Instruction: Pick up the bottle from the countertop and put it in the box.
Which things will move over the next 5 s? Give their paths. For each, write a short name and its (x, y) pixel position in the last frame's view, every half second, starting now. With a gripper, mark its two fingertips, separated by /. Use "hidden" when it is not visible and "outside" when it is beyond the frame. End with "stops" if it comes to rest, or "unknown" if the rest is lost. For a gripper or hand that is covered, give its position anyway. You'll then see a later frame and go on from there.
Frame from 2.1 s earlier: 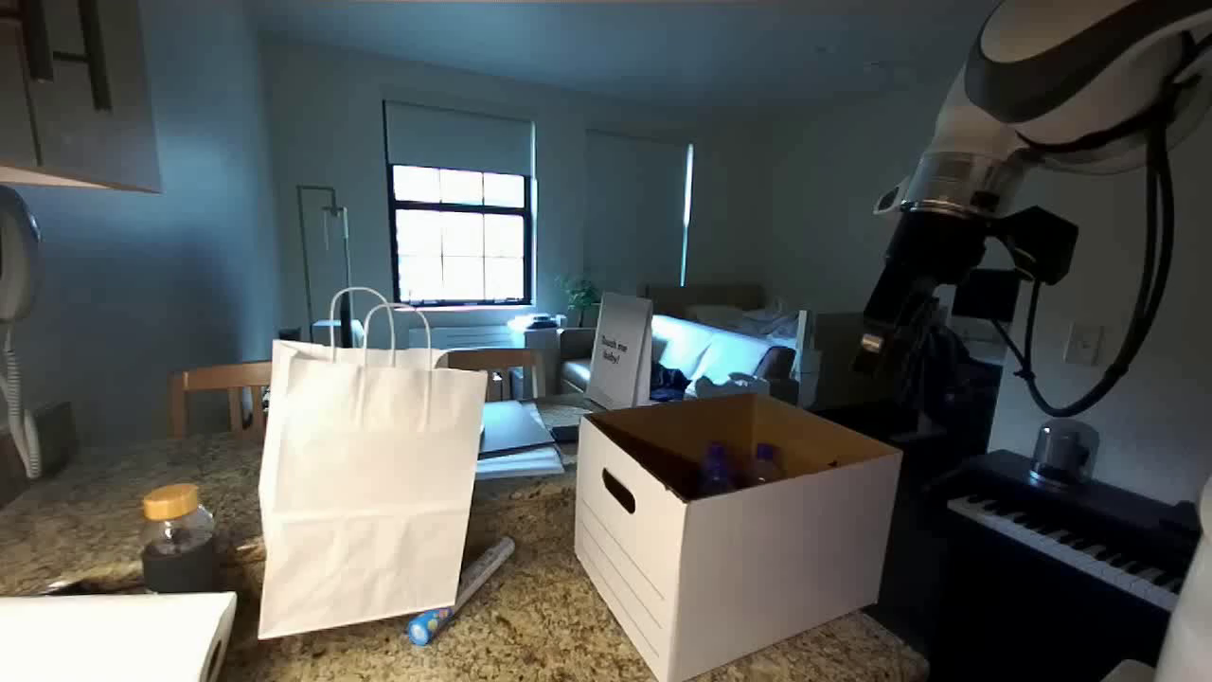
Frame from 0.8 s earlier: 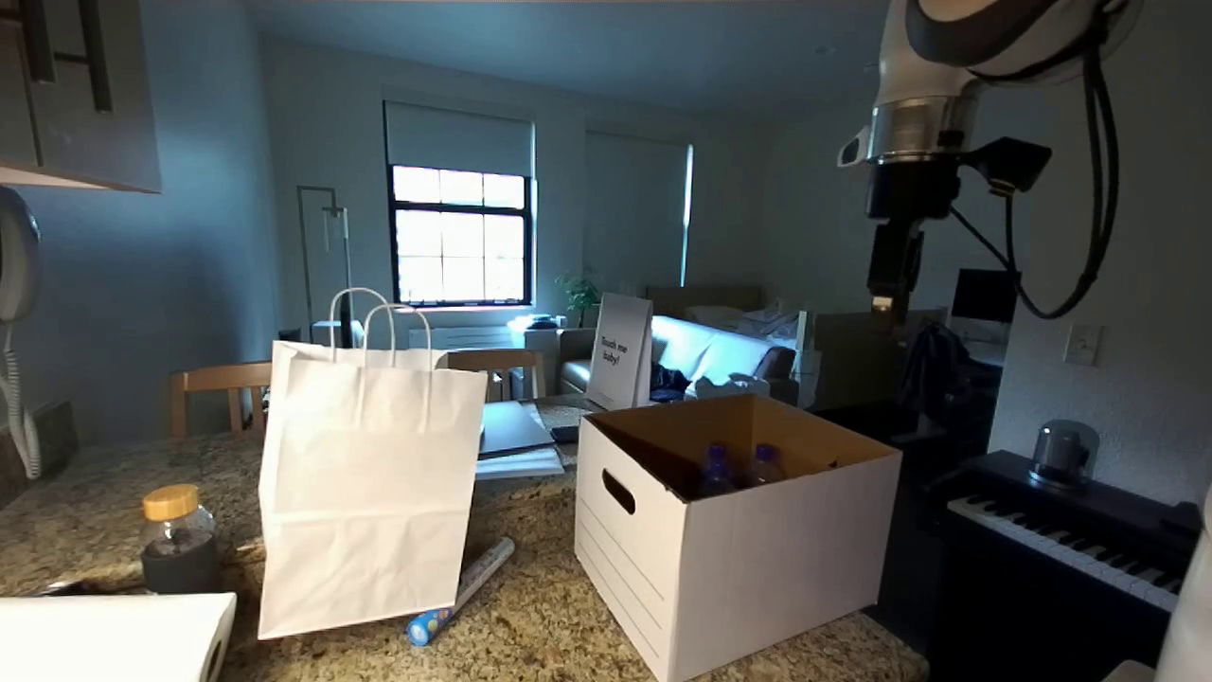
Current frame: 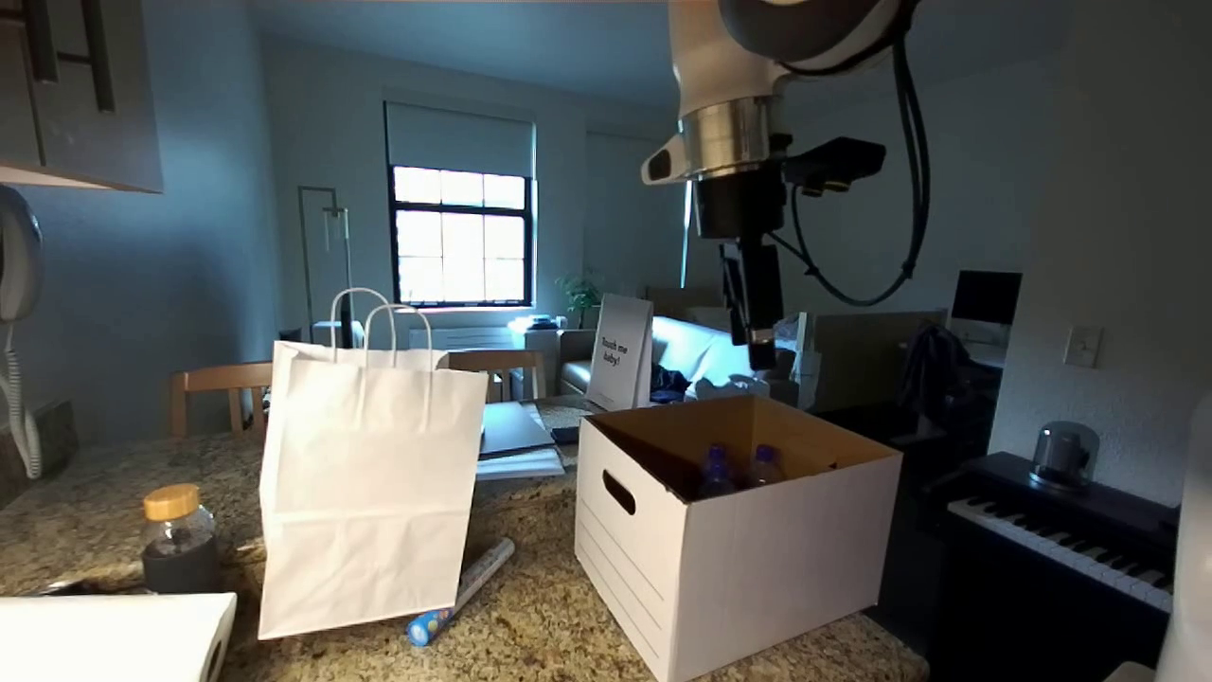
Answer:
black two-finger robot gripper: (763, 368)/(742, 345) (664, 448)/(621, 409) (644, 473)/(591, 434) (605, 543)/(540, 516) (534, 653)/(456, 641) outside outside outside outside outside outside

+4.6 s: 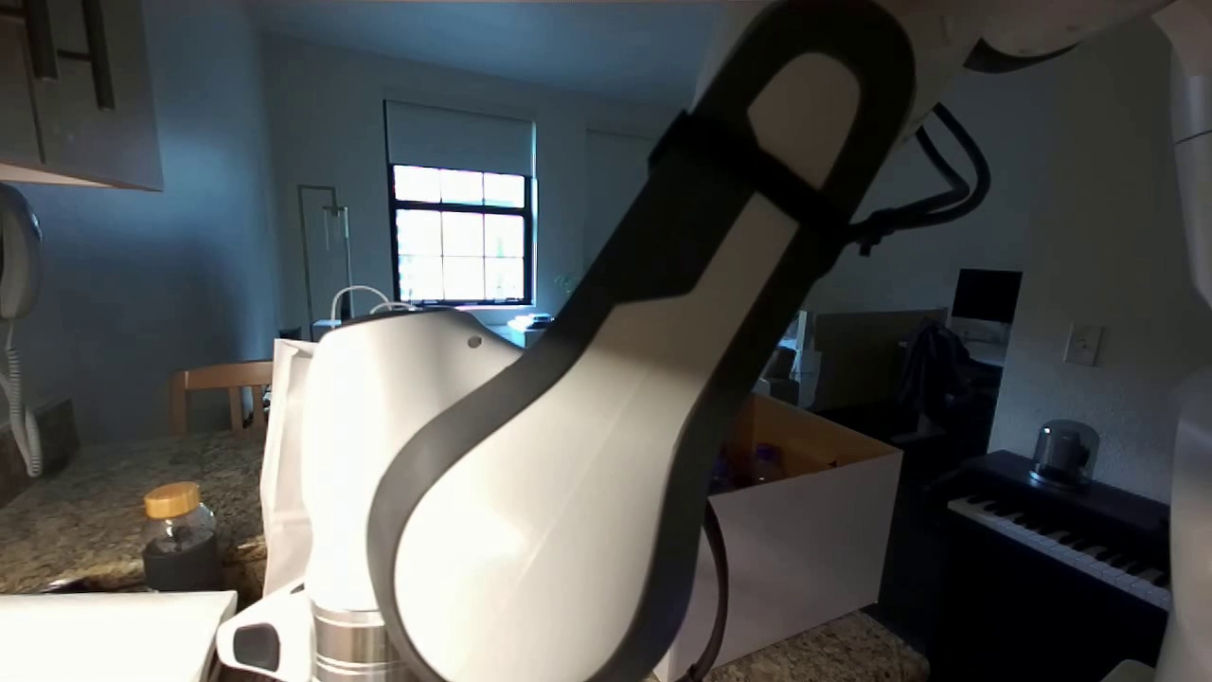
Fiji water bottle with red flower label: hidden hidden hidden hidden hidden hidden hidden hidden (648, 525) (670, 424) (708, 256)
black two-finger robot gripper: outside outside outside outside outside outside outside outside (621, 441)/(614, 402) (657, 348)/(658, 320) (718, 191)/(731, 184)

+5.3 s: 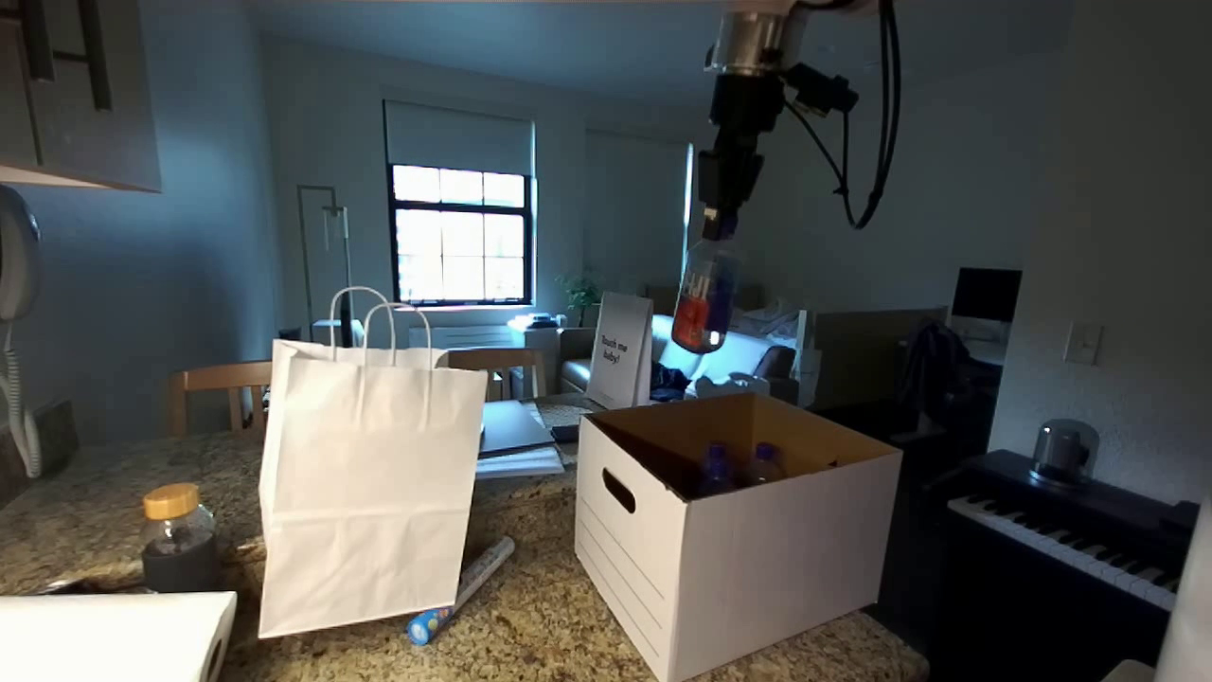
Fiji water bottle with red flower label: (706, 290) (733, 369) (771, 415) (787, 440) (787, 470) (784, 502) (784, 504) (792, 506) hidden hidden hidden
black two-finger robot gripper: (712, 239)/(727, 233) (730, 323)/(745, 321) (769, 368)/(786, 369) (785, 396)/(806, 396) (785, 427)/(808, 426) (782, 458)/(805, 456) (782, 460)/(807, 458) (793, 461)/(818, 459) (790, 464)/(839, 464) (786, 461)/(842, 461) (784, 449)/(839, 445)

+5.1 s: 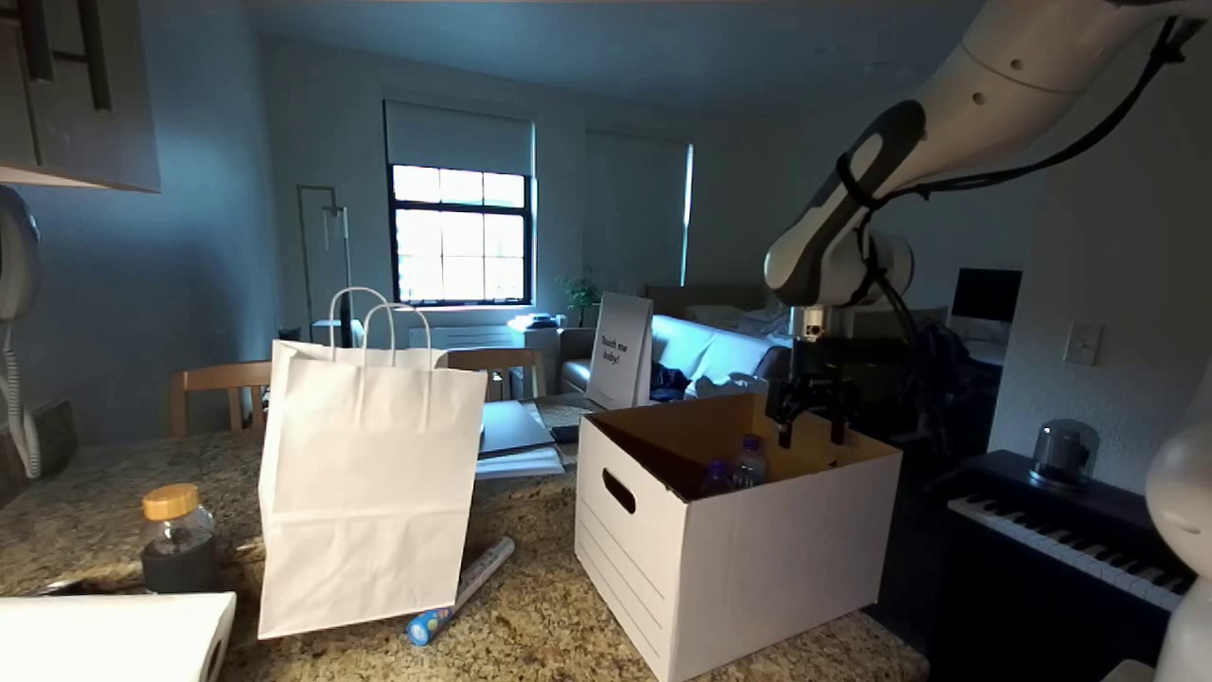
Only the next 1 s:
black two-finger robot gripper: (784, 447)/(839, 443) (797, 392)/(847, 391) (810, 337)/(854, 339)

